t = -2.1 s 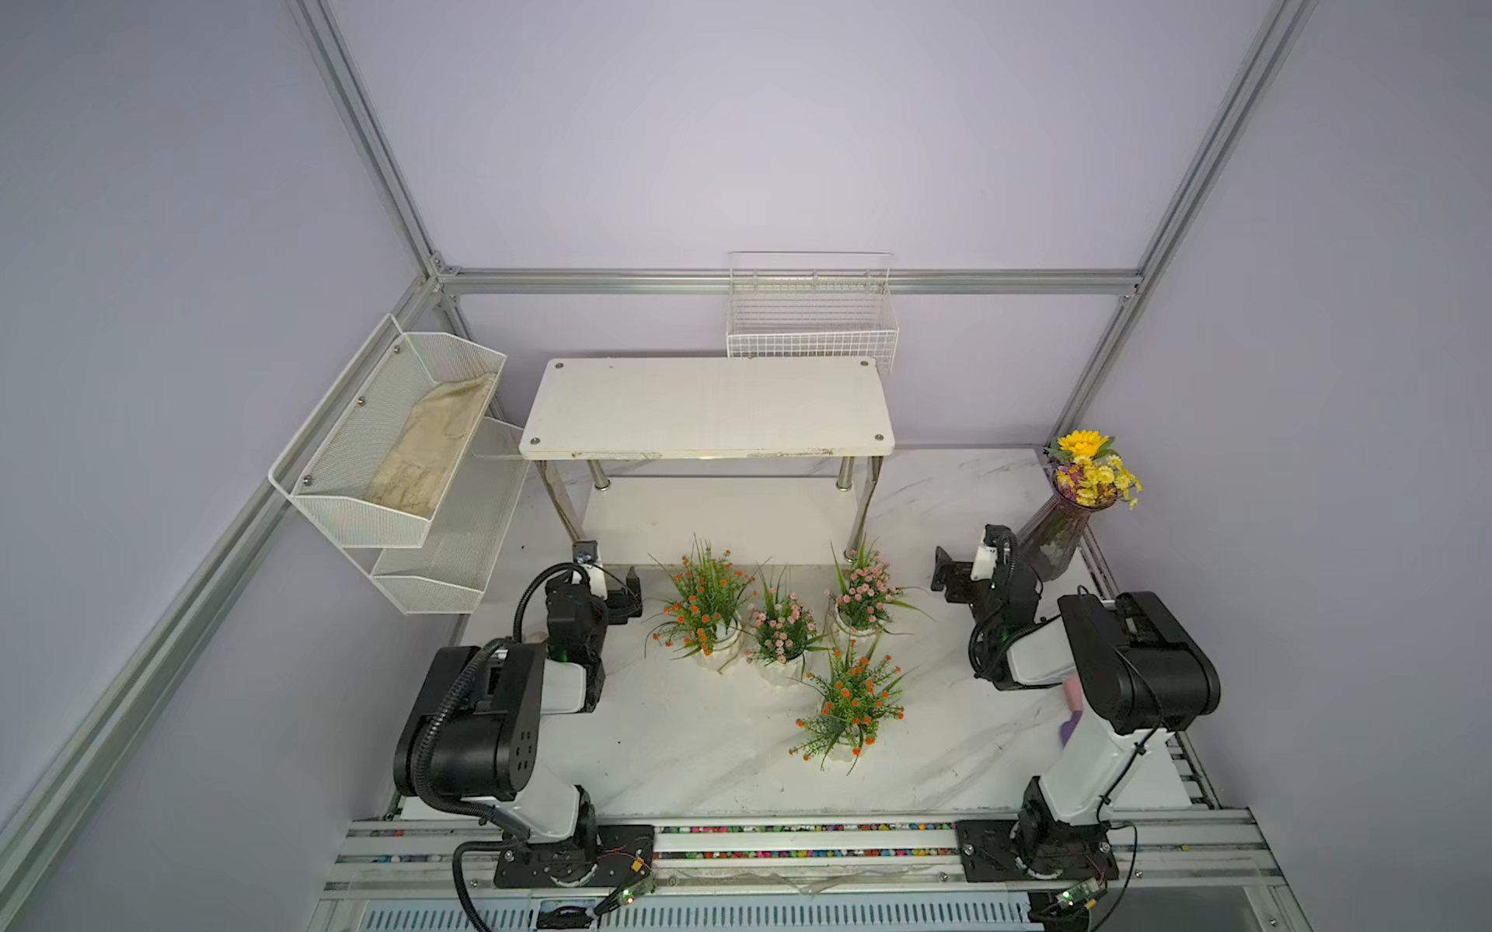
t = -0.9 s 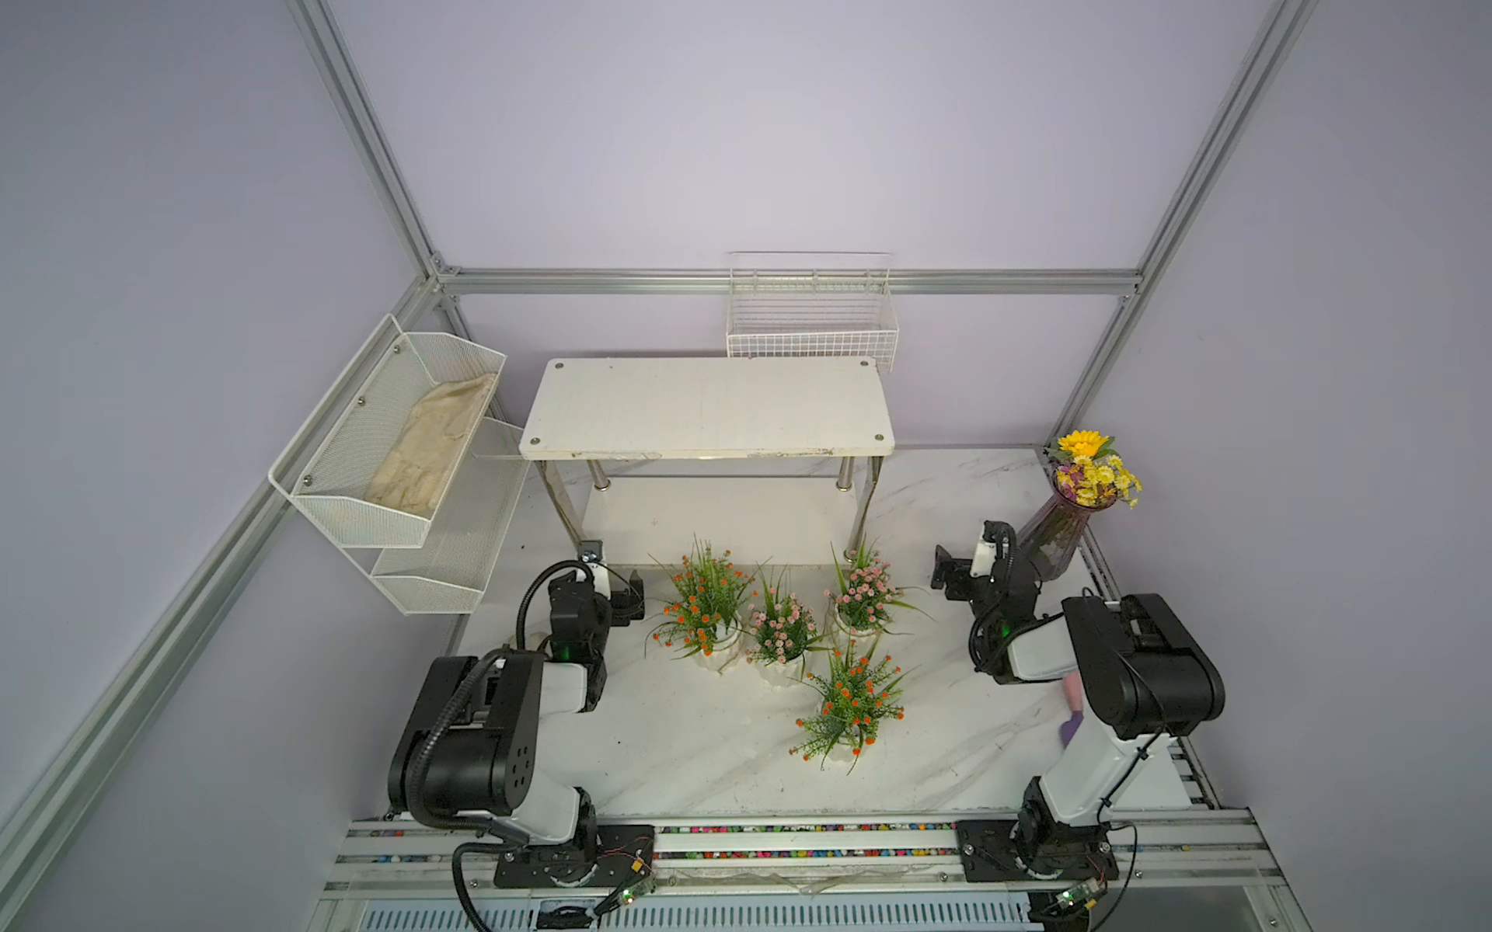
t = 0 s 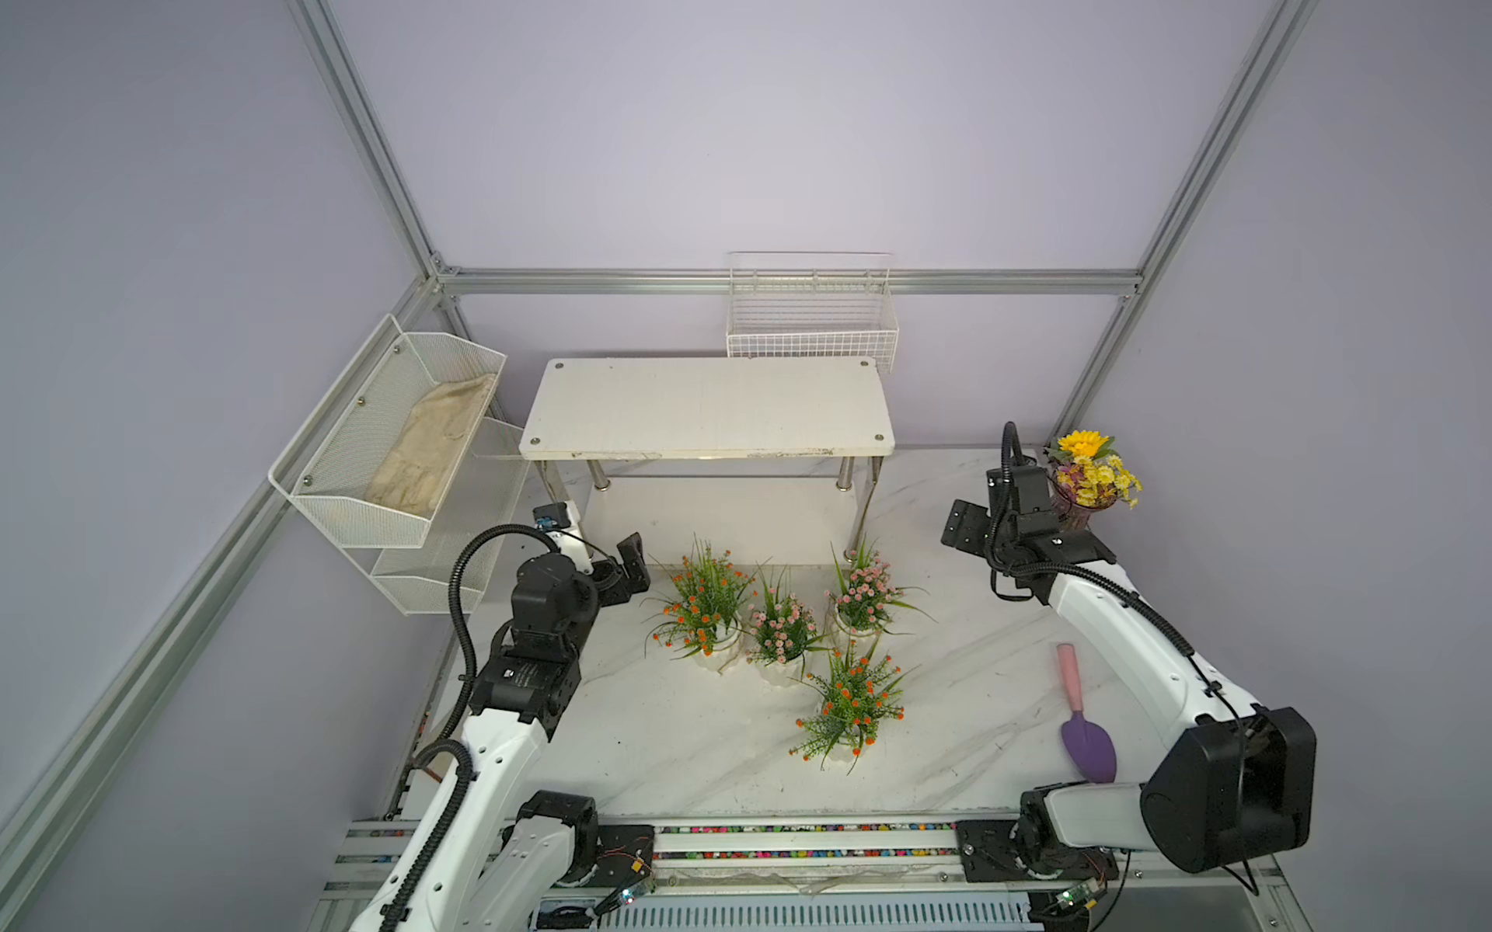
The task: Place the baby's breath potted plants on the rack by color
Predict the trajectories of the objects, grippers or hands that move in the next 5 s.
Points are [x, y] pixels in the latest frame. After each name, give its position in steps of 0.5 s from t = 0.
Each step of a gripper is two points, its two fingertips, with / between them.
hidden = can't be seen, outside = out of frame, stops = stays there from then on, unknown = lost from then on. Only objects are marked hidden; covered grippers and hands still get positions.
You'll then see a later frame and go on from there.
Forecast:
pink flower potted plant: [863, 599] [863, 599] [862, 599] [859, 599] [856, 599] [857, 595] [861, 580] [873, 549] [883, 519] [874, 523] [870, 530]
robot's left gripper: [574, 550]/[638, 537] [588, 551]/[651, 542] [590, 551]/[652, 542] [590, 550]/[653, 542] [590, 550]/[653, 542] [590, 550]/[653, 541] [590, 550]/[653, 541] [590, 549]/[653, 541] [687, 549]/[742, 568] [797, 545]/[842, 599] [838, 523]/[879, 583]
robot's right gripper: [952, 520]/[1003, 536] [935, 603]/[963, 612] [892, 612]/[918, 619] [875, 610]/[895, 614] [874, 613]/[885, 615] [879, 614]/[884, 615] [888, 589]/[893, 590] [904, 541]/[910, 541] [909, 523]/[915, 523] [896, 529]/[902, 529] [888, 542]/[893, 541]

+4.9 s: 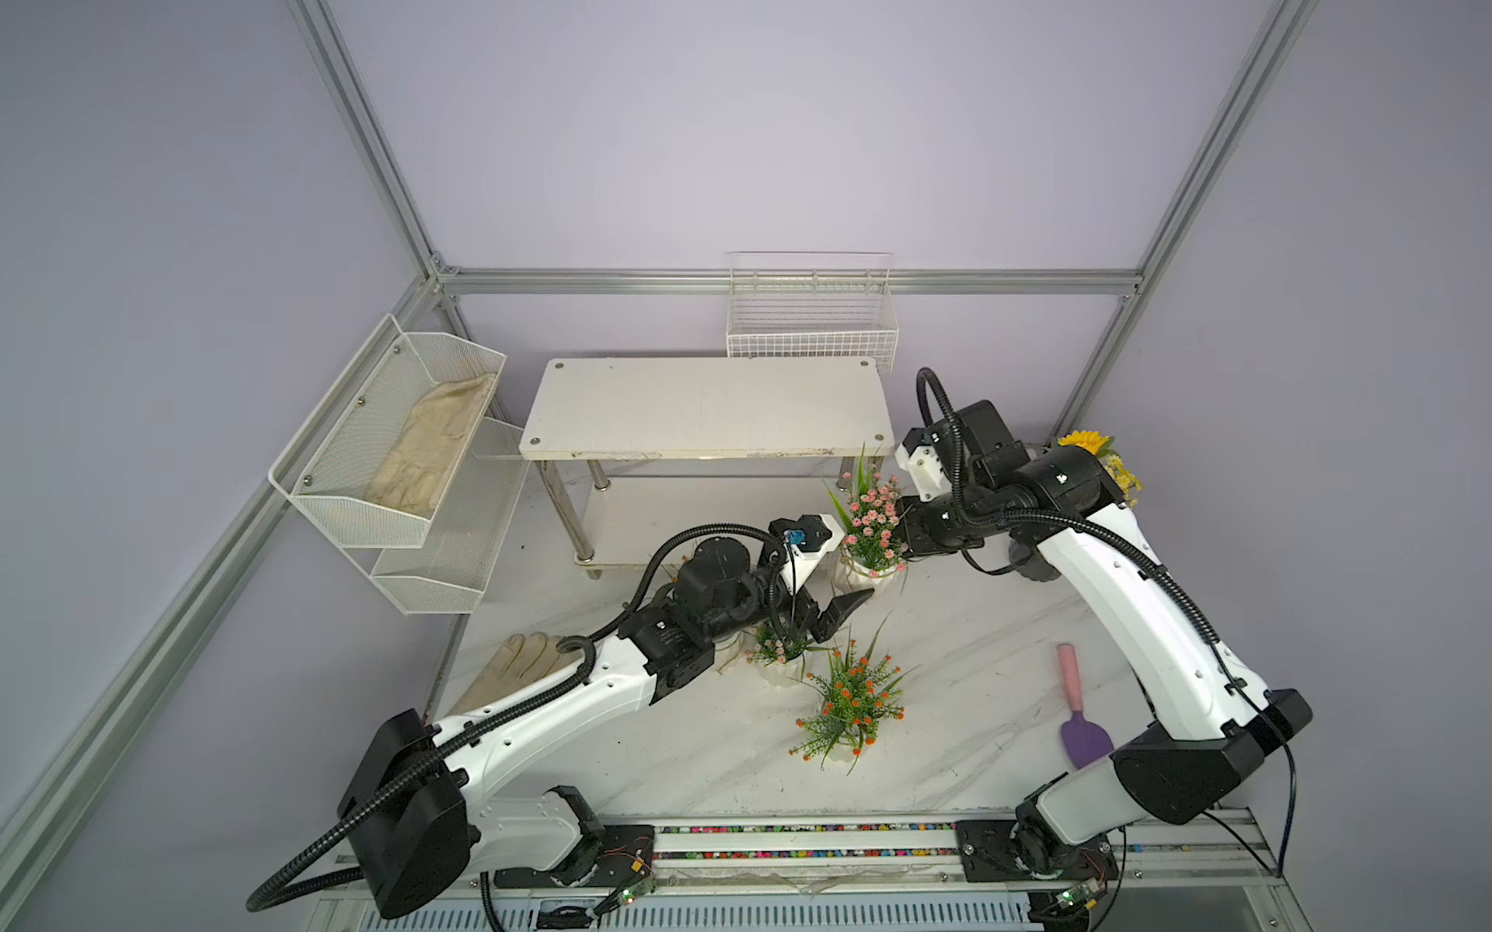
pink flower potted plant: [870, 529] [870, 534] [870, 538] [869, 541] [867, 541] [863, 552] [865, 541] [867, 501] [851, 470] [806, 416] [723, 349]
robot's left gripper: [830, 531]/[871, 591] [852, 517]/[892, 577] [859, 521]/[896, 579] [861, 523]/[893, 575] [861, 522]/[894, 573] [856, 541]/[887, 590] [852, 533]/[885, 580] [847, 488]/[887, 534] [832, 457]/[877, 503] [777, 404]/[832, 446] [690, 344]/[753, 374]
robot's right gripper: [890, 540]/[895, 540] [884, 542]/[890, 541] [884, 544]/[889, 543] [884, 543]/[890, 543] [885, 542]/[891, 542] [883, 532]/[902, 531] [917, 512]/[942, 513] [952, 509]/[982, 511] [953, 516]/[984, 518] stops

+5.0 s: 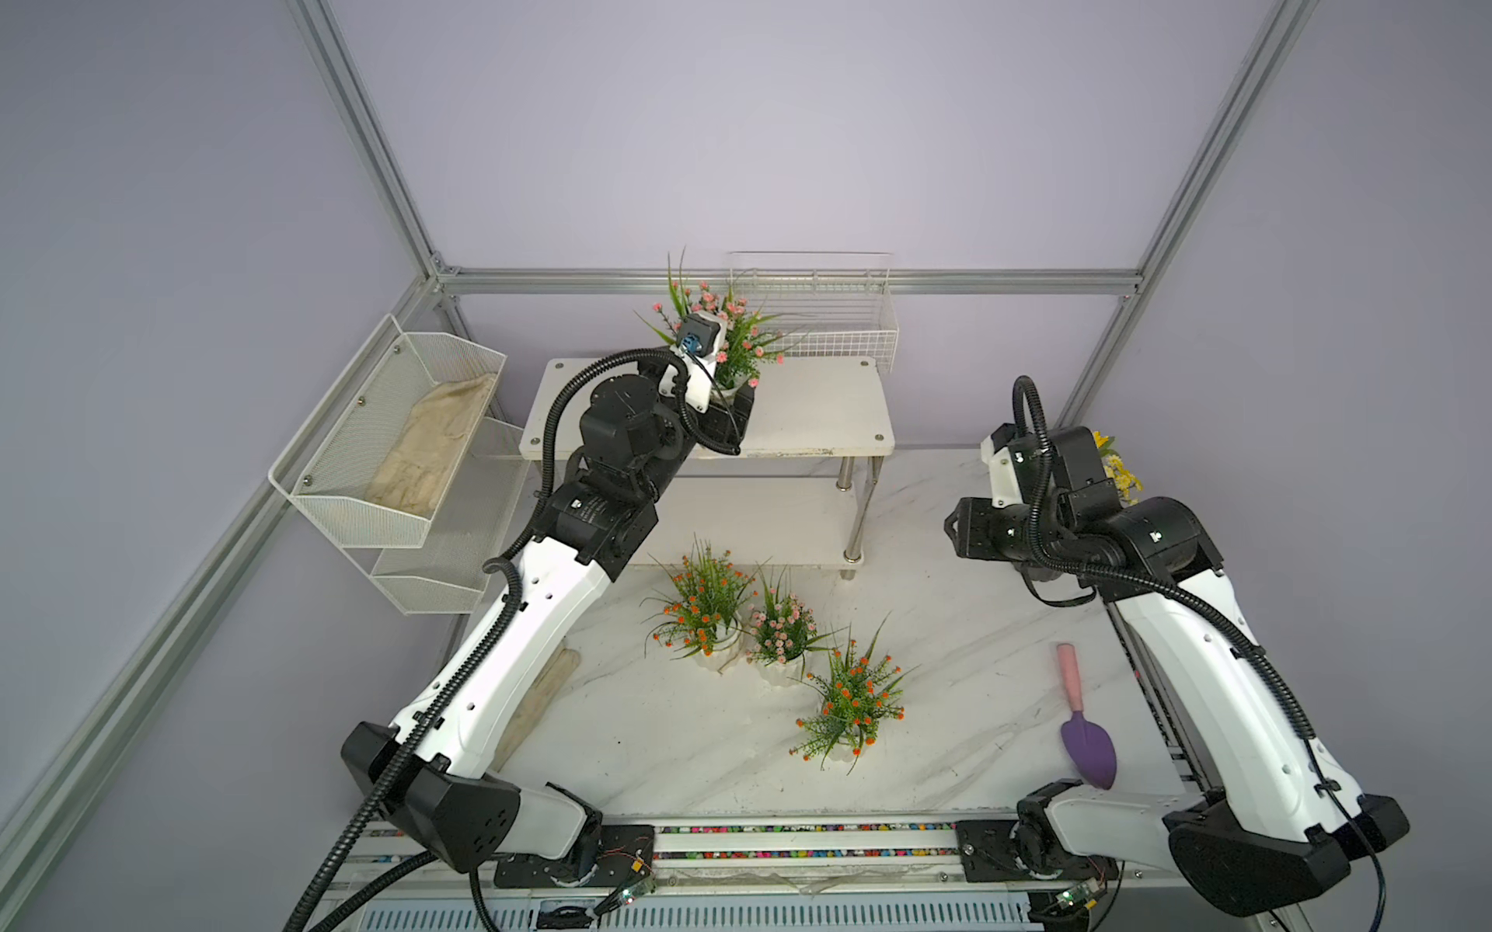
pink flower potted plant: [723, 349] [649, 329] [562, 320] [564, 333] [585, 342] [603, 349] stops
robot's left gripper: [690, 344]/[753, 374] [621, 330]/[682, 346] [522, 328]/[588, 326] [538, 338]/[599, 333] [569, 353]/[626, 351] [576, 354]/[635, 355] [579, 354]/[648, 357] [556, 365]/[631, 368] [580, 451]/[653, 452] [640, 544]/[702, 555] [644, 553]/[705, 566]
robot's right gripper: [946, 525]/[976, 527] [948, 531]/[978, 532] [947, 532]/[978, 534] [947, 532]/[978, 534] [946, 532]/[977, 534] [944, 532]/[978, 534] [940, 532]/[977, 535] [939, 533]/[977, 535] [923, 540]/[959, 541] [852, 583]/[875, 581] [816, 622]/[834, 620]

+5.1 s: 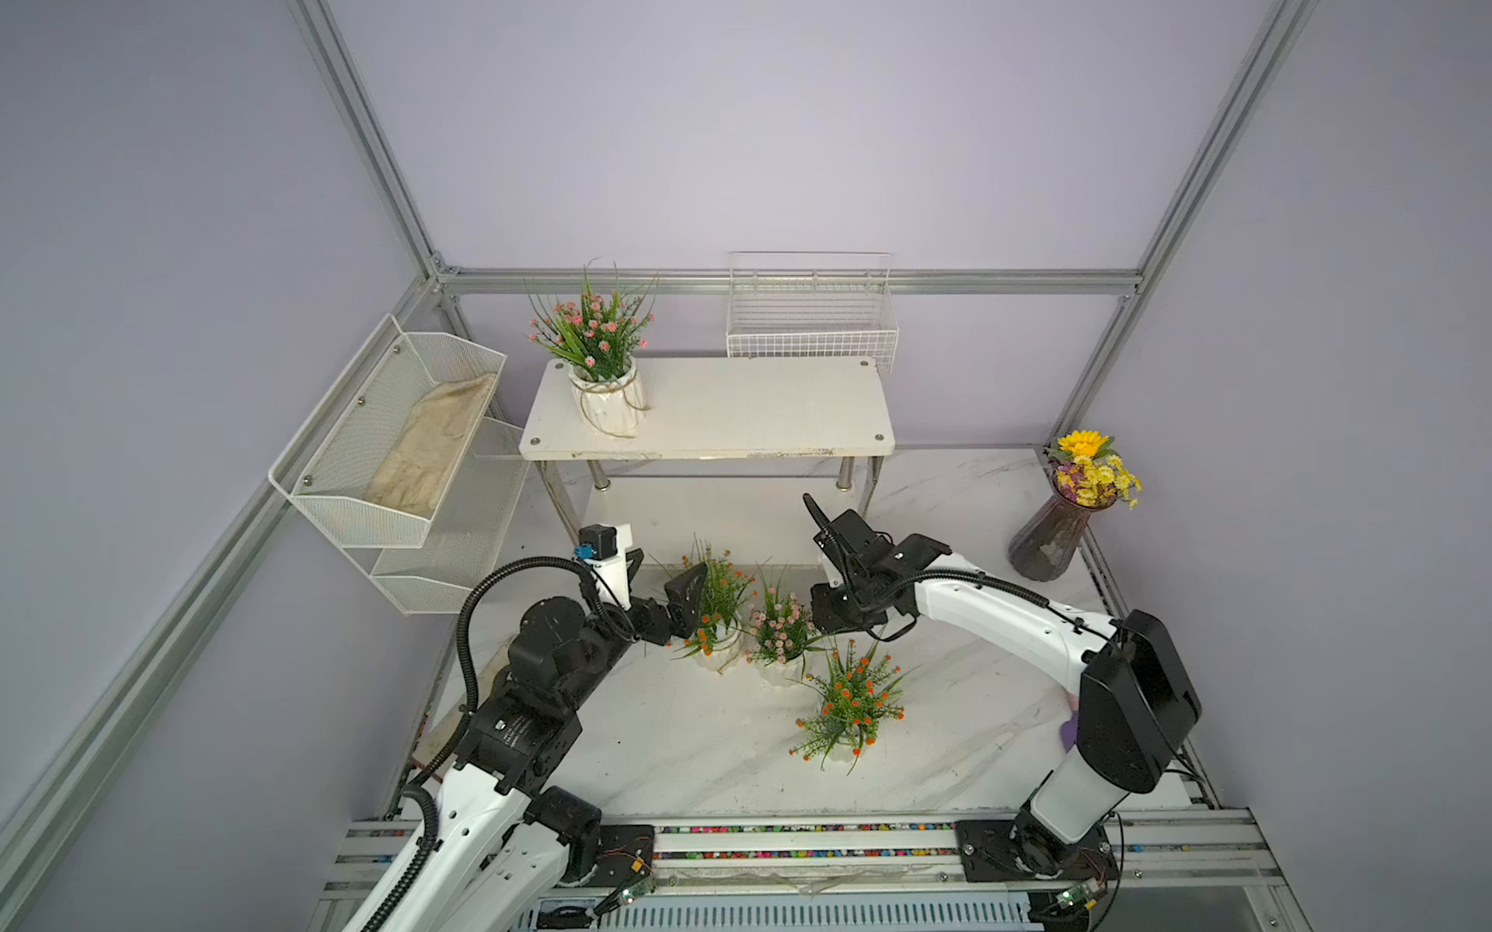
pink flower potted plant: [783, 636] [780, 636] [780, 630] [787, 606] [797, 571] stops
robot's left gripper: [644, 552]/[704, 566] [644, 552]/[704, 566] [646, 552]/[706, 566] [658, 554]/[717, 570] [715, 547]/[763, 588] [765, 557]/[805, 615] [777, 544]/[819, 599] [790, 547]/[825, 598] stops
robot's right gripper: [814, 623]/[831, 621] [801, 627]/[816, 625] [802, 631]/[809, 630] [805, 600]/[811, 599] [816, 559]/[823, 557] [824, 557]/[831, 555] [823, 563]/[830, 562] [822, 567]/[828, 565] [824, 569]/[830, 568] [827, 569]/[834, 568] [817, 561]/[837, 557]

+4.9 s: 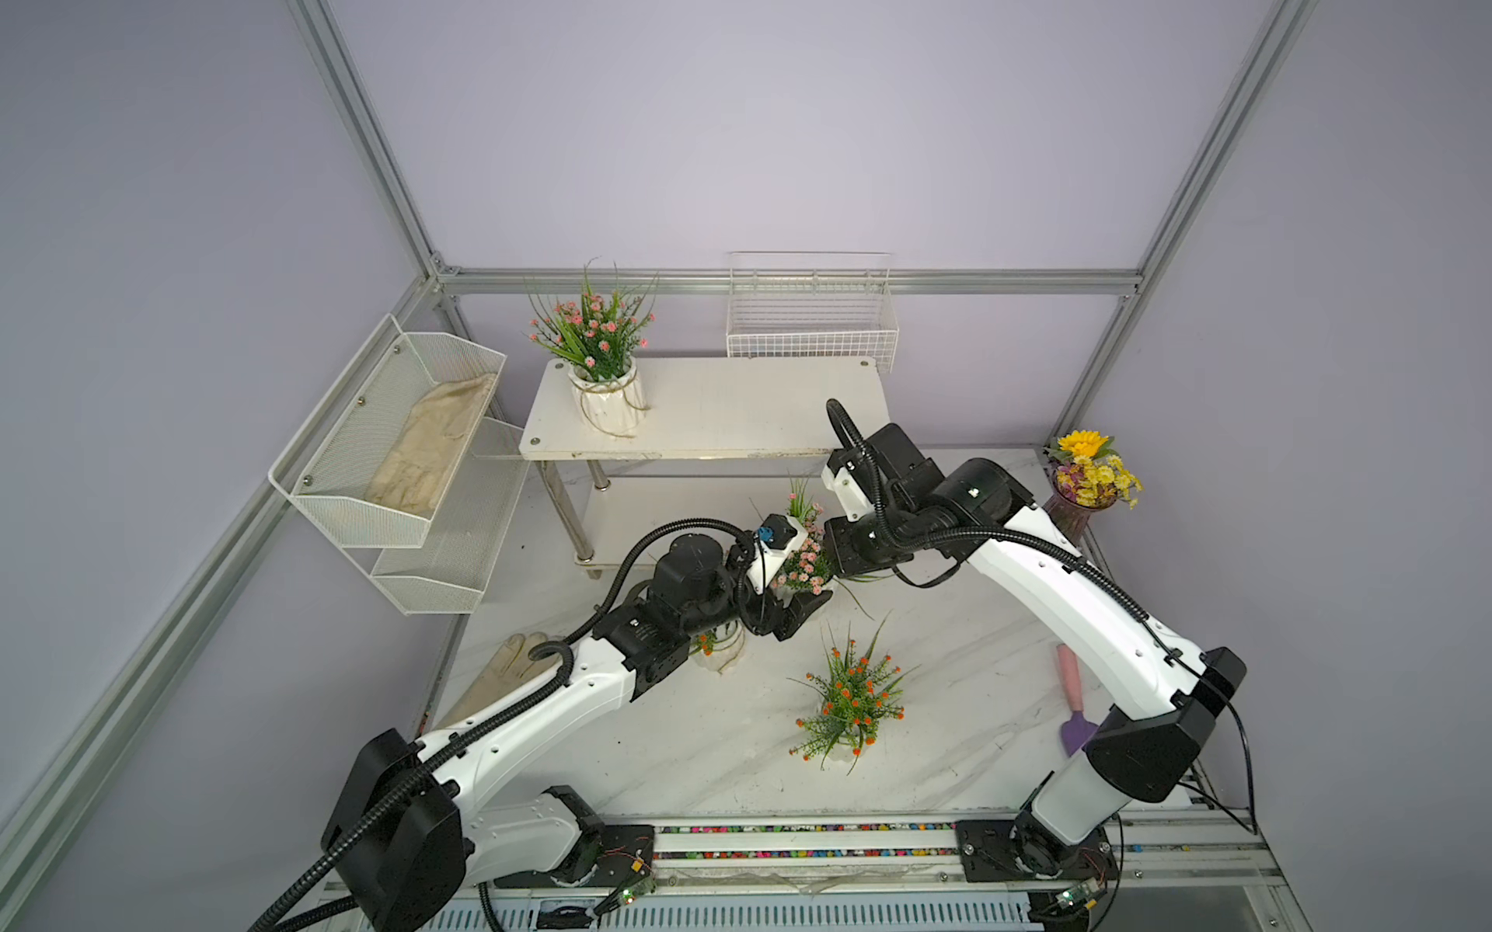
pink flower potted plant: [802, 562] [796, 556] [792, 547] [791, 504] [804, 447] [800, 389] [800, 359] stops
robot's left gripper: [792, 546]/[829, 592] [783, 539]/[823, 583] [777, 539]/[818, 582] [772, 493]/[819, 536] [782, 434]/[835, 474] [771, 379]/[828, 412] [772, 355]/[828, 379] [769, 350]/[824, 370] [767, 353]/[822, 371] [760, 340]/[823, 360] [721, 389]/[787, 414]
robot's right gripper: [817, 562]/[836, 558] [834, 537]/[860, 533] [875, 511]/[904, 510] [881, 528]/[910, 527] [881, 545]/[909, 544] [890, 556]/[917, 555] [891, 569]/[918, 569] [891, 568]/[918, 568] [889, 566]/[919, 567] [886, 565]/[919, 565] [875, 560]/[908, 560]

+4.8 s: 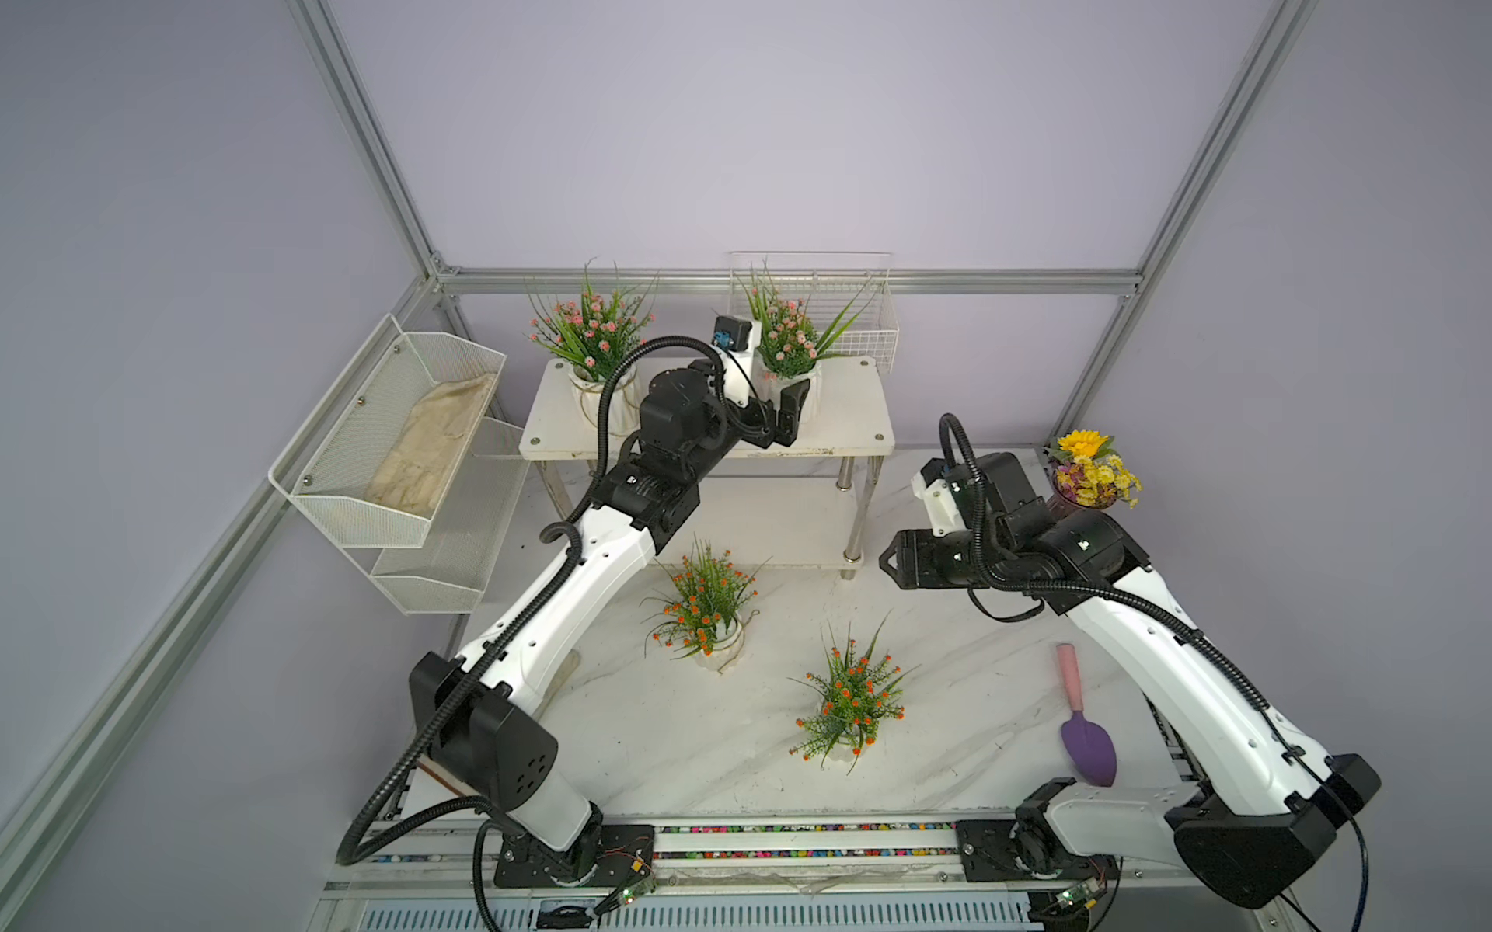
orange flower potted plant: [706, 610] [706, 610] [706, 610] [706, 610] [714, 604] [732, 589] [751, 573] [761, 568] [758, 577] stops
robot's left gripper: [742, 360]/[807, 383] [687, 476]/[754, 502] [658, 585]/[720, 601] [633, 605]/[696, 610] [630, 615]/[693, 619] [635, 618]/[698, 624] [670, 613]/[728, 632] [721, 625]/[771, 665] [727, 612]/[779, 651] [731, 591]/[785, 629] [735, 594]/[788, 633]
robot's right gripper: [881, 562]/[914, 562] [849, 568]/[878, 568] [782, 613]/[804, 609] [743, 621]/[762, 616] [730, 621]/[748, 616] [733, 619]/[737, 618] [763, 595]/[768, 594] [793, 575]/[798, 574] [788, 589]/[792, 588] [780, 597]/[785, 597] [778, 597]/[782, 596]

